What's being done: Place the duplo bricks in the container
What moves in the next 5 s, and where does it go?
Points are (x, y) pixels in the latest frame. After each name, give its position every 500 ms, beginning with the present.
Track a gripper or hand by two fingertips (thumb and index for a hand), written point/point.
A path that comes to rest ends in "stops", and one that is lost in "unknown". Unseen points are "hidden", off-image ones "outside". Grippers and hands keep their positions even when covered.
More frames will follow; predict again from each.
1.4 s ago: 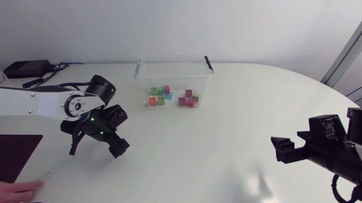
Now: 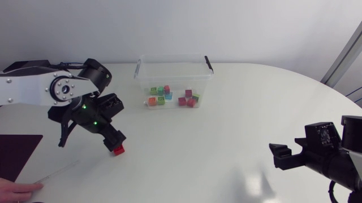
red brick: (118, 149) hidden (149, 135) (149, 135) (149, 135) hidden hidden hidden hidden (158, 92) (157, 93)
left gripper: (121, 137)/(105, 122) (128, 154)/(114, 138) (128, 148)/(113, 134) (140, 142)/(126, 129) (153, 137)/(140, 124) (152, 137)/(144, 129) (145, 112)/(138, 106) (146, 96)/(136, 88) (148, 83)/(137, 73) (144, 76)/(129, 64) (114, 90)/(92, 79)
right gripper: (269, 144)/(295, 139) (270, 144)/(295, 139) (269, 146)/(295, 141) (269, 146)/(295, 141) (269, 146)/(295, 141) (267, 147)/(292, 141) (266, 147)/(292, 142) (266, 134)/(292, 128) (266, 117)/(292, 111) (268, 105)/(296, 99) (283, 109)/(314, 105)
human hand: (32, 195)/(44, 185) (40, 187)/(52, 179) (25, 202)/(35, 198) outside outside outside outside outside outside outside outside

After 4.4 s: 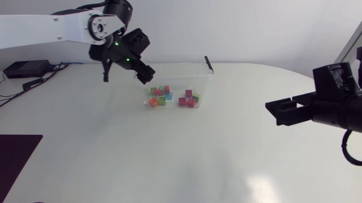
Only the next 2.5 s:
left gripper: (150, 73)/(137, 61) (120, 87)/(100, 76) (90, 102)/(62, 92) (72, 113)/(40, 105) (72, 119)/(41, 115) (72, 123)/(41, 122)
right gripper: (265, 104)/(292, 98) (280, 109)/(310, 104) (294, 113)/(328, 110) (300, 118)/(335, 115) (293, 121)/(325, 119) (287, 124)/(318, 122)

